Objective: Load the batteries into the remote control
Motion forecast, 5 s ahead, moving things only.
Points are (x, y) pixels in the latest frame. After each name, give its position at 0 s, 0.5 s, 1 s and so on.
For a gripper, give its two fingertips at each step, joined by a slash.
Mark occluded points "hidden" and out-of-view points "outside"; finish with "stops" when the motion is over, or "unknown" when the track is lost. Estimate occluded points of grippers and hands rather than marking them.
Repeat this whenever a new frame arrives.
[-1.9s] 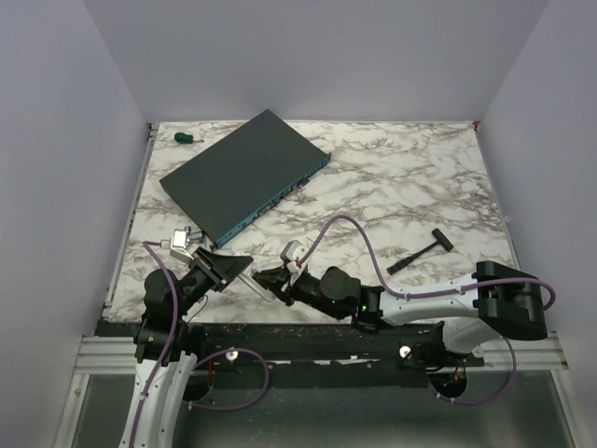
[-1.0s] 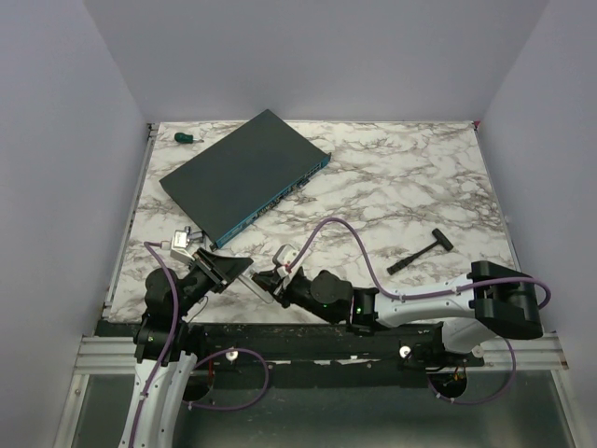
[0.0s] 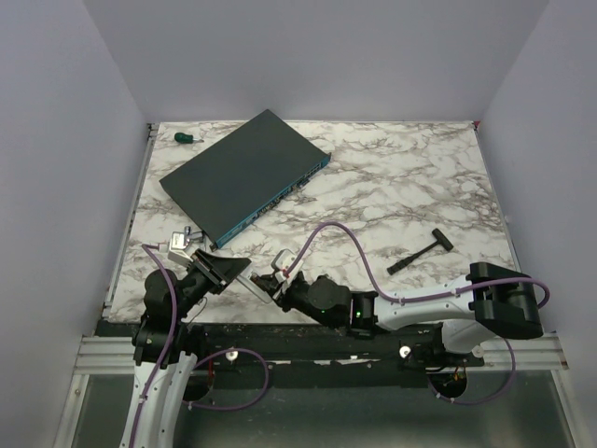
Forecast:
robot's right gripper: (258, 281)/(260, 278) (258, 282)/(262, 277) (259, 283)/(264, 276) (267, 285)/(272, 276) (278, 284)/(284, 275) (259, 285)/(263, 279) (259, 286)/(262, 282) (256, 284)/(259, 280) stops

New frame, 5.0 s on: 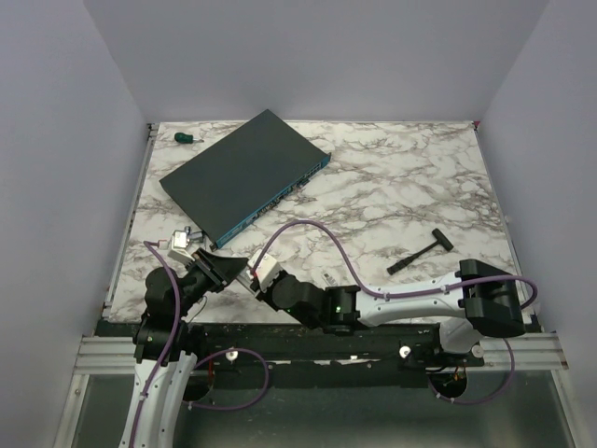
robot's left gripper: (245, 260)/(248, 258) (246, 261)/(248, 259) (247, 260)/(249, 258) (247, 260)/(249, 258) (245, 260)/(248, 258) (245, 260)/(248, 258) (246, 258)/(248, 256) (247, 259)/(250, 257) (259, 253)/(264, 251) (256, 245)/(263, 244) (254, 249)/(260, 250)
robot's right gripper: (255, 283)/(259, 277) (258, 282)/(260, 279) (263, 284)/(263, 283) (261, 285)/(264, 281) (254, 284)/(257, 281) (263, 283)/(263, 283) (271, 278)/(275, 274) (297, 268)/(311, 262) (301, 270)/(317, 265) (304, 270)/(320, 265) (304, 271)/(321, 266)

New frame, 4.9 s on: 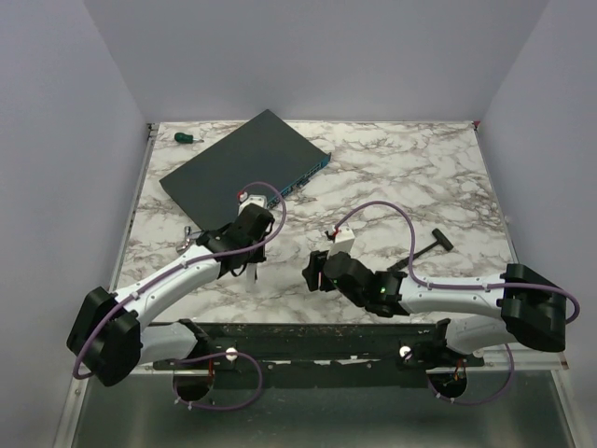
white remote control: (252, 270) (250, 270) (245, 267) (236, 263) (233, 265) (230, 267) (229, 267) (233, 265) (257, 266) (271, 271) (276, 276)
small dark battery: (256, 275) (267, 283) (279, 291) hidden hidden hidden hidden hidden (312, 264) (299, 265) (281, 270)
robot's left gripper: (254, 250)/(261, 250) (257, 249)/(263, 250) (252, 246)/(258, 248) (225, 235)/(232, 235) (226, 240)/(233, 241) (230, 242)/(237, 243) (229, 241)/(236, 242) (232, 240)/(239, 241) (258, 242)/(263, 242) (275, 253)/(278, 251) (276, 252)/(278, 251)
robot's right gripper: (304, 271)/(321, 266) (303, 271)/(322, 266) (306, 272)/(323, 269) (292, 297)/(308, 299) (294, 301)/(305, 304) (293, 300)/(300, 301) (293, 298)/(297, 298) (307, 298)/(310, 298) (313, 269)/(315, 268) (290, 268)/(291, 266) (277, 271)/(279, 269)

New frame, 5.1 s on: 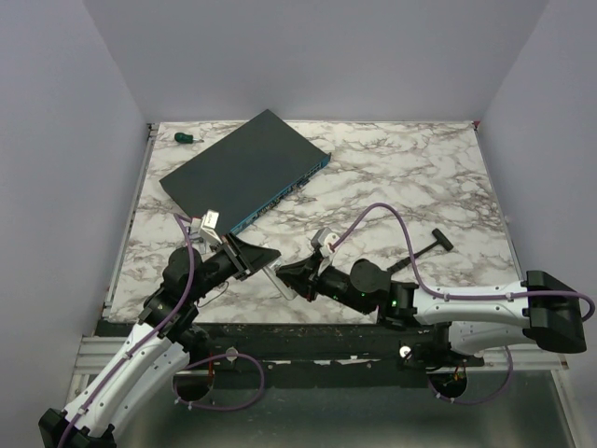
white remote control: (277, 276) (277, 277) (277, 277) (277, 277) (276, 278) (275, 278) (278, 279) (281, 287) (287, 302) (289, 306) (290, 307)
small dark battery: (279, 271) (279, 271) (280, 272) (280, 273) (279, 274) (280, 275) (285, 281) (286, 290) (291, 306) (293, 311) (294, 313)
robot's left gripper: (276, 252)/(278, 251) (276, 252)/(278, 251) (276, 253)/(278, 251) (275, 254)/(277, 253) (274, 255)/(276, 253) (274, 255)/(277, 253) (276, 256)/(279, 255) (281, 263)/(283, 262) (292, 278)/(294, 278) (295, 283)/(297, 283) (297, 285)/(299, 285)
robot's right gripper: (278, 271)/(279, 269) (280, 269)/(281, 267) (281, 268)/(283, 266) (281, 270)/(283, 267) (280, 272)/(284, 267) (280, 274)/(286, 265) (283, 274)/(293, 259) (296, 297)/(300, 278) (300, 315)/(299, 302) (296, 318)/(294, 304) (294, 317)/(292, 304)

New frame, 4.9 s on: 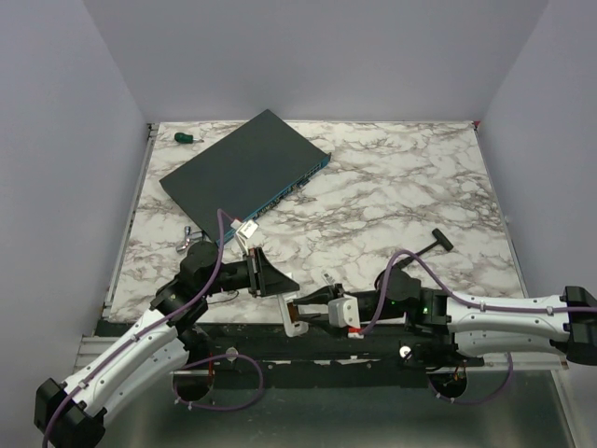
robot's left gripper: (297, 285)/(298, 285) (297, 285)/(299, 285) (298, 285)/(299, 286) (297, 284)/(299, 285) (297, 285)/(299, 285) (296, 285)/(298, 286) (295, 286)/(297, 286) (294, 288)/(296, 288) (293, 286)/(295, 286) (292, 283)/(295, 284) (286, 273)/(288, 276)

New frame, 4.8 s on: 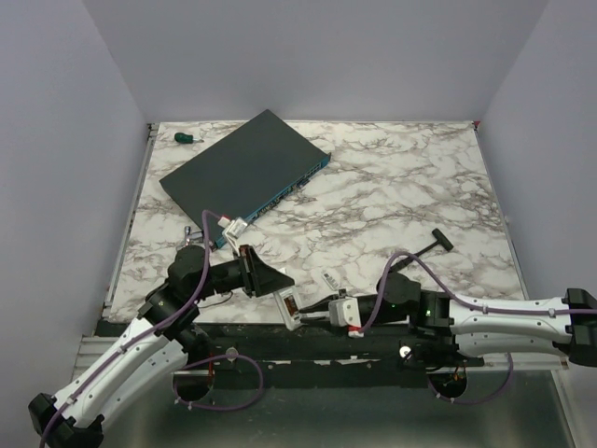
white remote control: (286, 302) (281, 293) (275, 290) (271, 293) (268, 294) (266, 294) stops
small dark battery: (291, 305) (285, 298) (280, 296) (276, 298) (273, 299) (271, 299) stops
robot's left gripper: (290, 278)/(293, 279) (280, 270)/(281, 274) (274, 264)/(277, 267) (272, 270)/(275, 271) (266, 276)/(270, 277) (266, 274)/(270, 275) (264, 275)/(268, 276) stops
robot's right gripper: (300, 320)/(299, 312) (305, 316)/(306, 298) (304, 260)/(325, 245) (325, 210)/(346, 202) (308, 189)/(327, 177) (301, 194)/(320, 181) (296, 192)/(313, 179) (297, 192)/(311, 180) (297, 189)/(308, 180) (300, 191)/(309, 184) (313, 225)/(323, 219)

